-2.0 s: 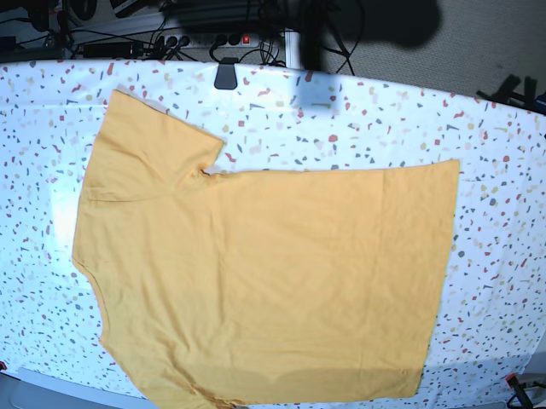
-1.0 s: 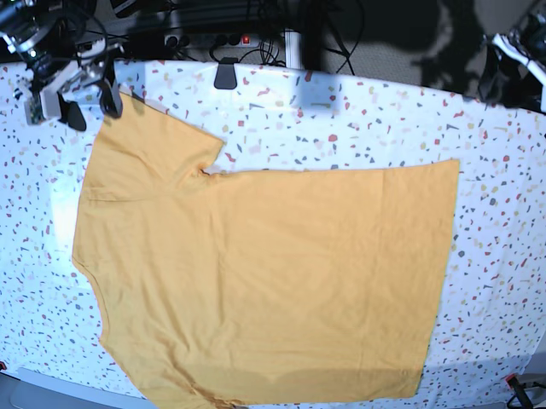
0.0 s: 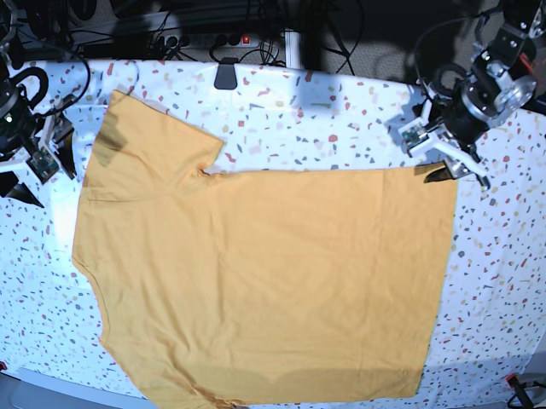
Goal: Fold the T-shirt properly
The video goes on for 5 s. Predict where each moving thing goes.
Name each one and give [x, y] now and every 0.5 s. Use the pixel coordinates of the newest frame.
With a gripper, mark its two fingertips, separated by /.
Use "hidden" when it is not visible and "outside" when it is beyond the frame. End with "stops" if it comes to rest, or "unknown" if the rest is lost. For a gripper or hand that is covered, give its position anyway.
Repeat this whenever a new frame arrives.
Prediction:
robot's left gripper: [428, 178]/[415, 154] [433, 183]/[424, 161] [431, 172]/[431, 170] stops
robot's right gripper: [82, 173]/[56, 201] [82, 173]/[56, 201] [94, 169]/[67, 197] [137, 122]/[116, 152] [150, 80]/[139, 110] [151, 88]/[139, 118] [165, 96]/[151, 126] [162, 100]/[149, 131] [148, 93]/[136, 123] [143, 102]/[139, 114] [142, 109]/[142, 110]

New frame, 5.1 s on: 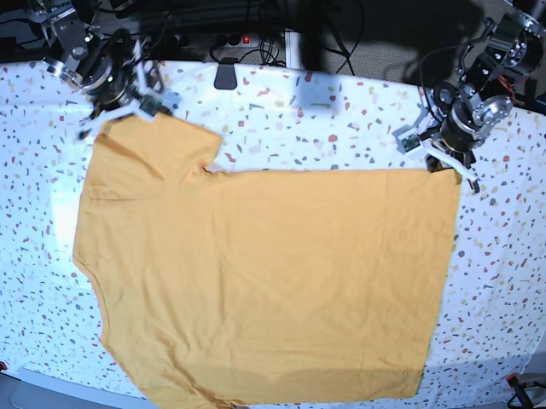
yellow T-shirt: [258, 268] [258, 270] [261, 275] [260, 288] [260, 303] [260, 311] [261, 317] [262, 322] stops
robot's left gripper: [434, 171]/[433, 171] [433, 171]/[433, 171] [434, 181]/[433, 180] [429, 238]/[429, 238] [411, 277]/[411, 276] [402, 310]/[401, 309] [409, 310]/[409, 310] [409, 310]/[409, 310] [410, 310]/[409, 310] [420, 319]/[419, 318] [422, 312]/[422, 312]
robot's right gripper: [138, 115]/[138, 116] [137, 142]/[137, 143] [134, 184]/[133, 185] [137, 225]/[136, 226] [122, 277]/[122, 277] [102, 329]/[101, 329] [132, 344]/[132, 345] [125, 374]/[124, 375] [147, 374]/[146, 374] [145, 371]/[144, 371] [144, 369]/[143, 369]

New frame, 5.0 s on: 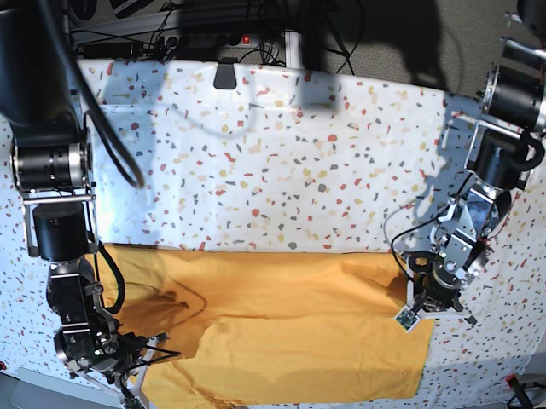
robot's left gripper: [422, 312]/[422, 312] [391, 315]/[391, 314] [421, 330]/[420, 329] [419, 328]/[418, 327] [433, 343]/[417, 333] [425, 354]/[405, 353] [411, 328]/[393, 325] [392, 316]/[374, 313] [391, 281]/[374, 278] [389, 271]/[372, 267] [391, 257]/[374, 253]
robot's right gripper: [144, 369]/[143, 369] [143, 369]/[143, 369] [145, 374]/[145, 374] [152, 369]/[142, 373] [164, 369]/[138, 378] [149, 339]/[123, 345] [141, 336]/[115, 339] [151, 287]/[126, 291] [151, 280]/[126, 281] [150, 269]/[125, 272] [150, 242]/[124, 247]

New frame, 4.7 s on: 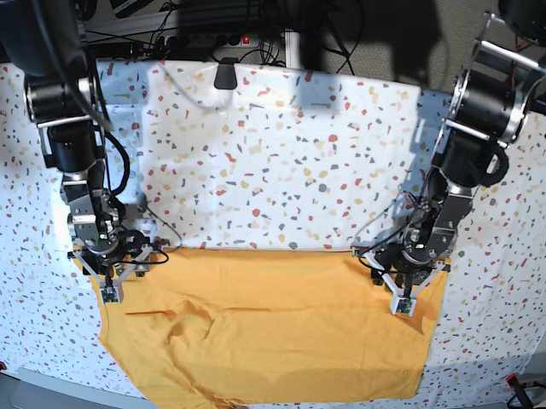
yellow T-shirt: [264, 323] [264, 316] [259, 309] [253, 302] [252, 289] [251, 277] [249, 263] [244, 245] [230, 216] [230, 207] [227, 189]
robot's left gripper: [391, 270]/[375, 266] [393, 248]/[376, 242] [392, 238]/[375, 232] [392, 235]/[376, 229] [392, 223]/[375, 216] [390, 202]/[372, 195] [388, 189]/[370, 181] [378, 156]/[359, 148] [361, 107]/[342, 98] [361, 91]/[342, 82] [370, 78]/[350, 68]
robot's right gripper: [151, 259]/[126, 262] [150, 239]/[125, 244] [152, 222]/[126, 226] [139, 201]/[114, 203] [146, 177]/[120, 182] [150, 159]/[124, 165] [156, 138]/[130, 146] [147, 113]/[120, 121] [106, 100]/[79, 109] [93, 99]/[67, 109] [88, 83]/[62, 94]

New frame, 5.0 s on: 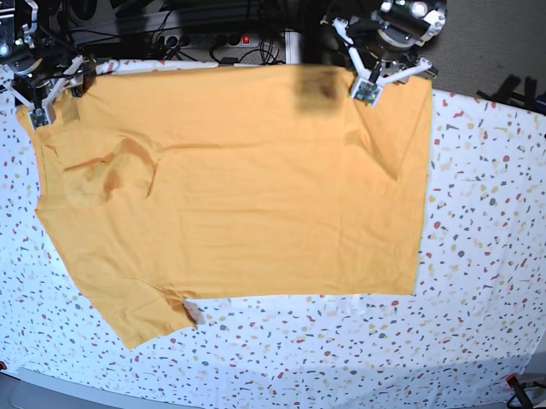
robot's left gripper: [370, 78]/[350, 68] [371, 81]/[351, 71] [376, 100]/[355, 90] [392, 118]/[370, 107] [416, 303]/[390, 294] [423, 360]/[403, 357] [423, 282]/[406, 284] [409, 276]/[393, 278] [395, 280]/[379, 280] [390, 295]/[380, 295] [394, 281]/[387, 281]
robot's right gripper: [88, 83]/[62, 94] [90, 77]/[64, 88] [86, 80]/[59, 92] [63, 117]/[34, 127] [56, 184]/[26, 190] [54, 191]/[24, 198] [69, 179]/[39, 189] [91, 170]/[61, 178] [93, 174]/[63, 183] stops

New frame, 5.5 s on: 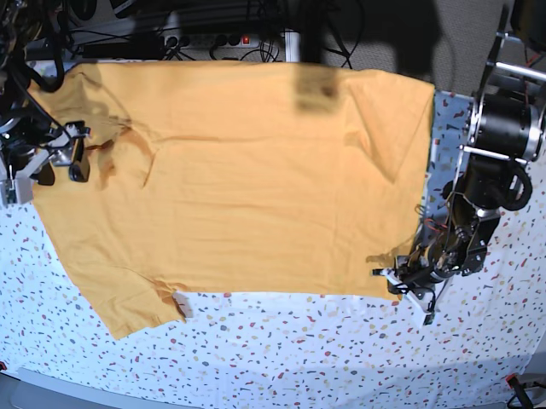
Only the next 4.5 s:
robot's right gripper: [91, 185]/[61, 193] [53, 238]/[29, 234] [80, 271]/[57, 271] [76, 256]/[53, 253] [84, 244]/[76, 243] [76, 256]/[76, 256] [62, 264]/[40, 262] [58, 251]/[35, 249] [31, 226]/[15, 216] [49, 219]/[33, 211]

